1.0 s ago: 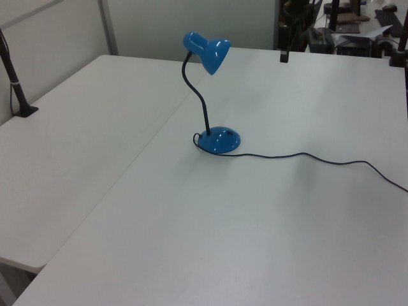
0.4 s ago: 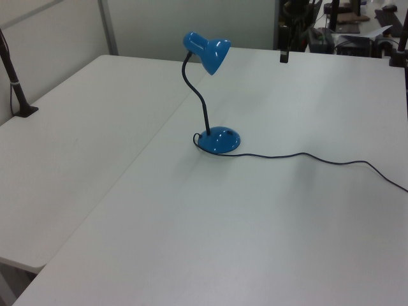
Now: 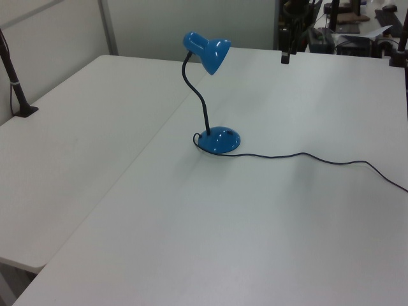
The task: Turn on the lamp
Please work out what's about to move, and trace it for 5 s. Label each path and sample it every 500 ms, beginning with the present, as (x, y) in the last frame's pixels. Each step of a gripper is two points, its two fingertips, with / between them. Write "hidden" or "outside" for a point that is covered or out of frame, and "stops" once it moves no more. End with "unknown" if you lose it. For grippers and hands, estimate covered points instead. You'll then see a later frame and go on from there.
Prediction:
gripper: (293, 53)/(285, 63) (290, 64)/(290, 65) (278, 90)/(278, 90) (253, 117)/(253, 118) (237, 122)/(237, 124) (230, 126)/(229, 128) (228, 128)/(227, 130) (227, 130)/(227, 130) (226, 130)/(226, 130) (237, 128)/(237, 128) (267, 114)/(266, 115)

